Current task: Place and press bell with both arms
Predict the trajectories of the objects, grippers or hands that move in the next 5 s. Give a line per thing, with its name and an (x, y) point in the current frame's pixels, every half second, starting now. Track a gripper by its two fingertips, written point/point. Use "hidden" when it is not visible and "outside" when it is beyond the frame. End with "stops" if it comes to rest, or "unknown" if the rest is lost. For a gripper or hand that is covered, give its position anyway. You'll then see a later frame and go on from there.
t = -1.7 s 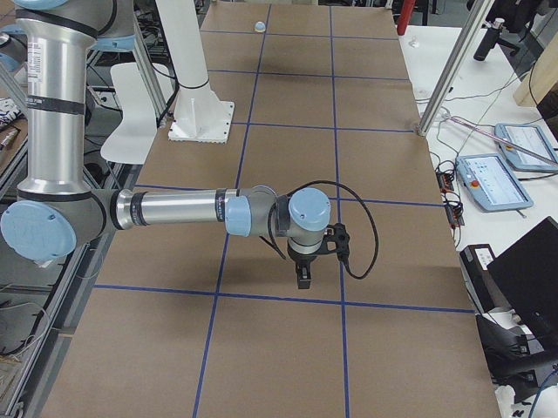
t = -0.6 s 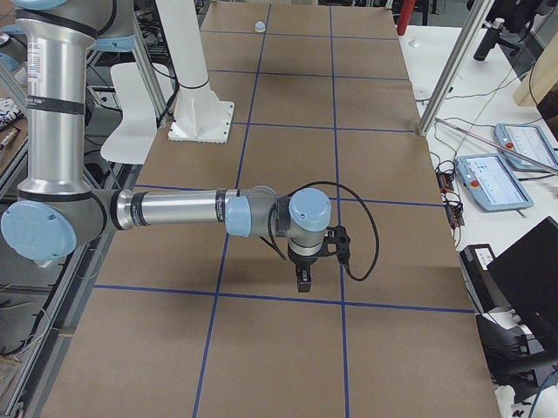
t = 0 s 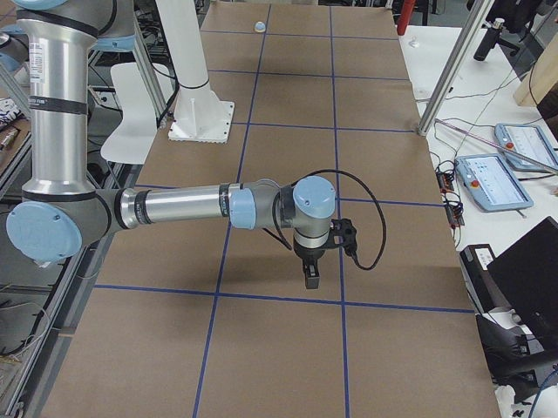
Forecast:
robot's left gripper: outside outside/(291, 5) (266, 8)/(280, 16) (259, 18)/(274, 22) (257, 24)/(271, 26) (255, 28)/(269, 29) (254, 28)/(267, 29) (249, 30)/(263, 31) stops
robot's right gripper: (305, 254)/(310, 284) (305, 257)/(309, 287) (305, 253)/(309, 283) (306, 249)/(310, 279) (305, 247)/(310, 277) (305, 246)/(309, 276) (305, 243)/(309, 273) (305, 242)/(310, 272) (306, 238)/(310, 268) stops

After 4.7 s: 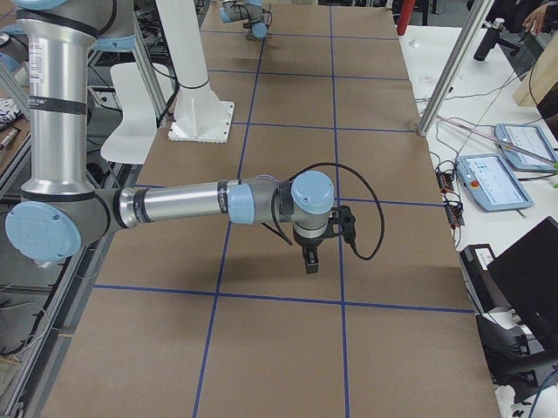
small blue and white bell: hidden hidden hidden hidden hidden hidden hidden hidden (339, 46) (342, 69) (345, 92)
robot's left gripper: (247, 27)/(261, 28) (247, 27)/(260, 28) (247, 27)/(260, 29) (248, 28)/(257, 28) (246, 16)/(256, 18) (246, 8)/(256, 12) (284, 16)/(294, 21) (323, 20)/(332, 28) (335, 45)/(342, 52) (344, 75)/(348, 82) (350, 92)/(350, 99)

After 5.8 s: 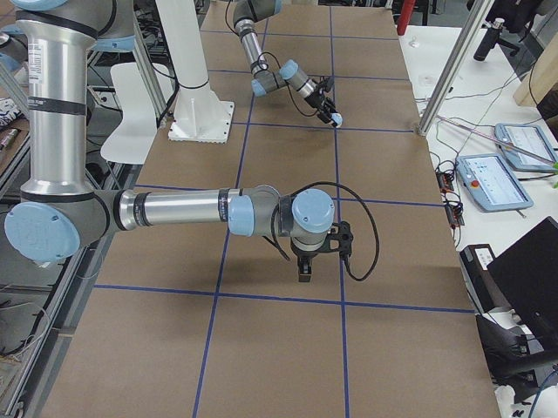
small blue and white bell: (336, 120) (331, 124) (326, 127) (323, 130) (321, 132) (321, 132) (321, 132) hidden hidden (321, 132) (321, 132)
robot's left gripper: (339, 119)/(337, 126) (333, 124)/(329, 132) (330, 126)/(326, 133) (327, 127)/(324, 135) (327, 127)/(323, 135) (329, 121)/(324, 130) (342, 107)/(338, 117) (357, 89)/(353, 100) (363, 65)/(358, 75) (363, 33)/(357, 42) (359, 8)/(352, 18)
robot's right gripper: (303, 243)/(303, 273) (303, 243)/(303, 273) (302, 243)/(303, 274) (302, 243)/(302, 274) (302, 243)/(302, 274) (303, 241)/(304, 272) (323, 222)/(325, 252) (351, 165)/(353, 190) (343, 134)/(342, 154) (328, 116)/(326, 133) (319, 113)/(317, 128)

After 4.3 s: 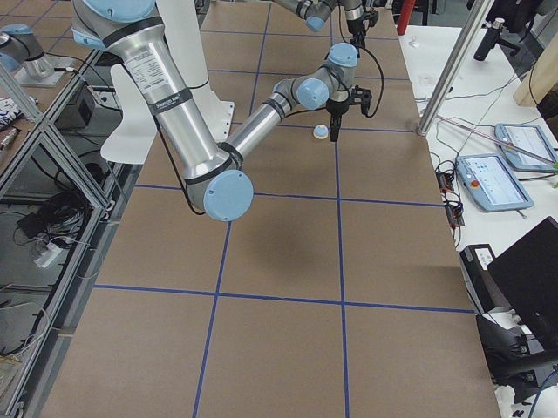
robot's left gripper: (363, 50)/(357, 59) (363, 16)/(356, 27) (354, 4)/(347, 14) (350, 2)/(343, 13) (350, 2)/(342, 13) (350, 2)/(342, 13) (350, 2)/(342, 13) (350, 2)/(342, 13) (350, 2)/(342, 13) outside/(340, 7) outside
robot's right gripper: (335, 123)/(333, 141) (321, 114)/(319, 131) (321, 111)/(318, 124) (321, 118)/(320, 124) (321, 122)/(321, 122) (323, 123)/(323, 123) (323, 126)/(323, 126) (323, 128)/(323, 128) (326, 119)/(325, 119) (325, 118)/(324, 127) (324, 147)/(326, 163)

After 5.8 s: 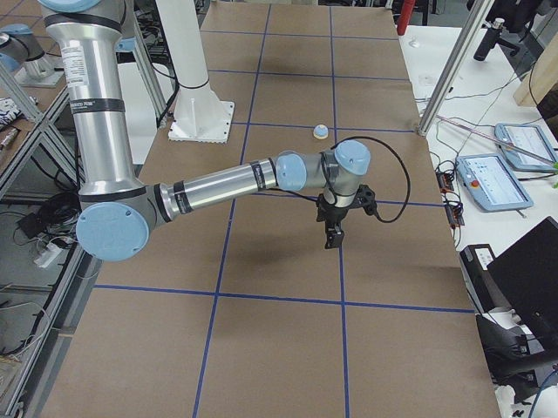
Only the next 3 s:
robot's right gripper: (319, 224)/(328, 249) (318, 252)/(325, 280) (315, 262)/(321, 292) (312, 265)/(317, 295) stops

